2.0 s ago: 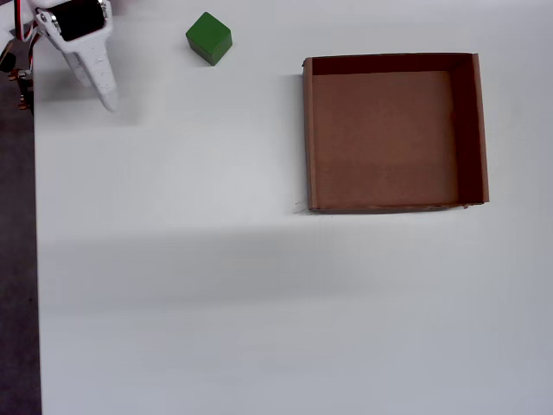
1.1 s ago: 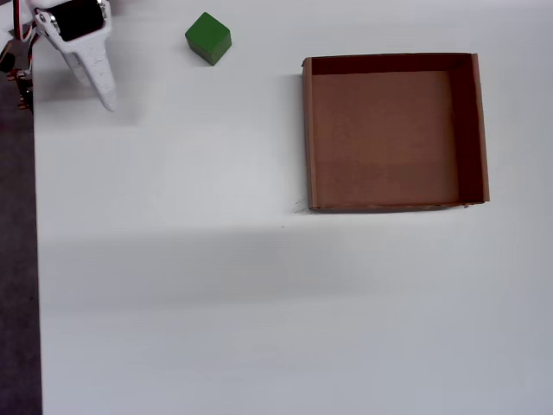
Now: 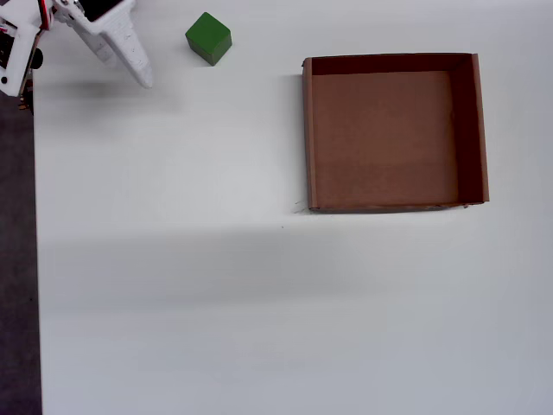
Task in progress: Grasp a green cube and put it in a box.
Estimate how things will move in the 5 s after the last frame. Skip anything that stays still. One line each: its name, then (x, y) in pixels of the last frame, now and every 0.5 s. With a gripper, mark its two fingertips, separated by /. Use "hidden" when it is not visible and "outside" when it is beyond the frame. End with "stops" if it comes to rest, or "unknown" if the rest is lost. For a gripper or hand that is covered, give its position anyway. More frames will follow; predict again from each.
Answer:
white gripper: (149, 87)/(115, 67) (186, 77)/(143, 54) (194, 76)/(154, 54) (215, 89)/(174, 66) (240, 78)/(194, 59) (246, 55)/(194, 49) (245, 40)/(191, 49) (238, 31)/(187, 56) (231, 27)/(186, 62) stops

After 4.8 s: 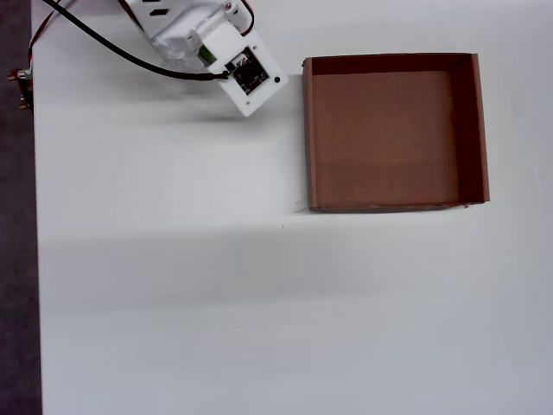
green cube: (209, 39) (209, 39) (209, 39) (209, 39) (209, 39) (208, 38) (213, 30) (244, 38) hidden hidden hidden
white gripper: (230, 23)/(190, 61) (229, 25)/(190, 61) (226, 24)/(188, 61) (224, 27)/(191, 58) (222, 29)/(194, 54) (221, 29)/(194, 52) (227, 20)/(198, 44) (258, 28)/(228, 51) (296, 45)/(266, 68) (329, 59)/(300, 82) (363, 73)/(334, 96)

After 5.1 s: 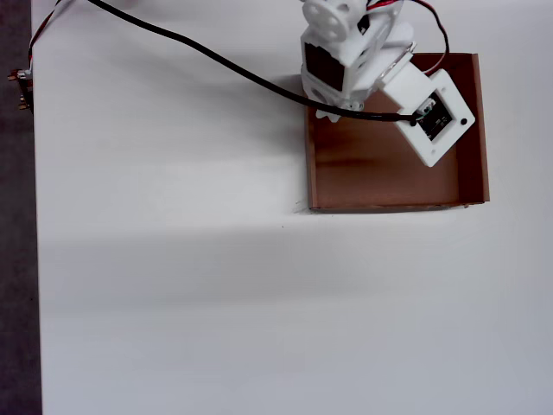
white gripper: (370, 76)/(341, 99) (370, 85)/(342, 106) (376, 77)/(341, 104) (345, 77)/(305, 102) (220, 80)/(170, 92) (144, 84)/(102, 78) (121, 90)/(85, 79) stops

